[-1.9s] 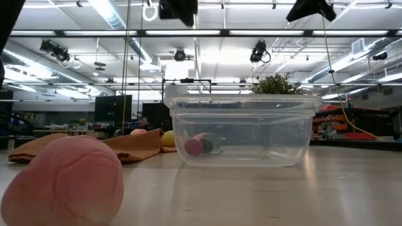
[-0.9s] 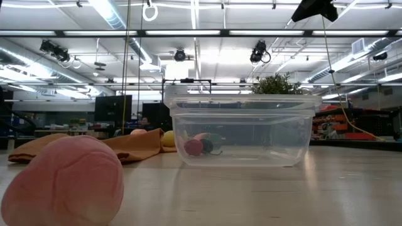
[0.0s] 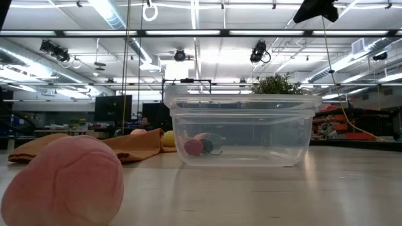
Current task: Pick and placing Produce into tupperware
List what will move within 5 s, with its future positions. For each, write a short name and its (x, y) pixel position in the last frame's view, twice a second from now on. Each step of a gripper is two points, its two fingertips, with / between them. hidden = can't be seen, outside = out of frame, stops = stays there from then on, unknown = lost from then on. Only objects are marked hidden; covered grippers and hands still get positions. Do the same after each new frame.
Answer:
pink toy peach: (63, 183) (63, 183) (63, 183) (63, 183) (82, 191) (97, 199) (108, 204) (118, 186) (171, 91) (257, 23) (285, 41)
robot's left gripper: outside outside (160, 11)/(163, 8) (63, 102)/(84, 90) (69, 154)/(138, 137) (71, 170)/(160, 154) (76, 222)/outside (98, 221)/outside (166, 109)/(226, 73) (248, 46)/(284, 12) (292, 53)/(316, 27)

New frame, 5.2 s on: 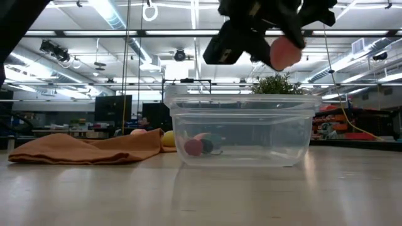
pink toy peach: (286, 53) (250, 77) (215, 100) (204, 115) (209, 123) (214, 130) (215, 136) (216, 140) (217, 143) stops
robot's left gripper: (280, 69)/(299, 49) (207, 98)/(212, 88) (210, 103)/(212, 98) (204, 131)/(205, 130) (209, 136)/(211, 135) (216, 135)/(219, 134) (217, 143)/(219, 143) (217, 143)/(219, 143) (217, 143)/(219, 143) (241, 74)/(246, 65) (204, 68)/(208, 63)

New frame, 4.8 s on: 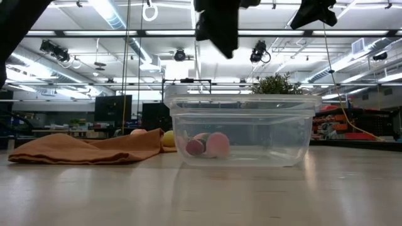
robot's left gripper: (229, 59)/(233, 52) (194, 62)/(199, 59) (177, 46)/(179, 45) (162, 12)/(163, 11) (153, 6)/(153, 5) outside outside (152, 4)/(152, 4) (134, 36)/(134, 34) (115, 55)/(115, 54) (113, 57)/(113, 57)
robot's right gripper: (291, 29)/(291, 29) (291, 29)/(291, 29) (291, 29)/(291, 29) (269, 19)/(269, 19) (215, 17)/(215, 17) (196, 12)/(196, 12) (195, 20)/(195, 20) (194, 33)/(195, 33) (179, 66)/(185, 71) (184, 83)/(192, 91) (176, 89)/(186, 96)

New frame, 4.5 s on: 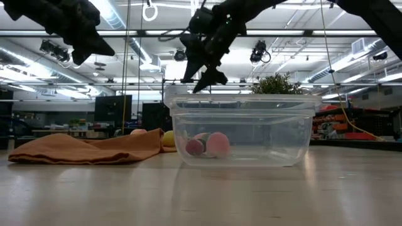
red toy strawberry with green top: (207, 142) (207, 142) (207, 142) (207, 142) (208, 142) (209, 142) (208, 142) (207, 141) (204, 119) (202, 67) (211, 49)
robot's right gripper: (184, 83)/(192, 91) (176, 89)/(186, 96) (188, 105)/(200, 110) (190, 121)/(204, 124) (201, 134)/(217, 135) (200, 138)/(216, 139) (208, 149)/(223, 149) (208, 149)/(218, 149) (196, 128)/(206, 130) (197, 68)/(207, 74) (213, 25)/(223, 37)

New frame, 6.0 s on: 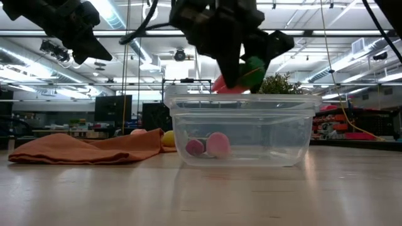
red toy strawberry with green top: (239, 77) (248, 99) (253, 113) (255, 123) (255, 132) (255, 137) (254, 140) (265, 143) (280, 144) stops
robot's right gripper: (235, 89)/(251, 93) (237, 111)/(257, 112) (242, 131)/(264, 130) (239, 133)/(261, 133) (234, 139)/(255, 139) (238, 153)/(262, 153) (234, 149)/(266, 149) (232, 85)/(263, 91) (238, 56)/(262, 63) (219, 65)/(233, 72) (227, 72)/(238, 79)

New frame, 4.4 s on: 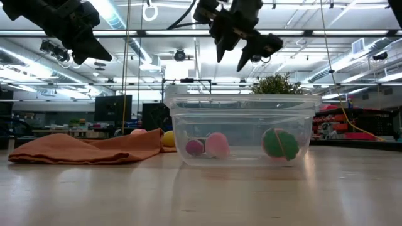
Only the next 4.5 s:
robot's left gripper: (112, 60)/(112, 59) (112, 60)/(112, 59) (115, 56)/(115, 55) (117, 54)/(117, 53) (117, 54)/(117, 53) (117, 54)/(117, 53) (117, 54)/(117, 53) (116, 54)/(116, 54) (128, 52)/(128, 51) (138, 74)/(139, 72)
robot's right gripper: (221, 63)/(235, 70) (227, 71)/(238, 78) (220, 82)/(229, 88) (198, 90)/(204, 95) (197, 97)/(200, 100) (162, 79)/(166, 82) (153, 100)/(157, 104) (162, 101)/(166, 104) (215, 66)/(218, 72) (239, 44)/(242, 49)

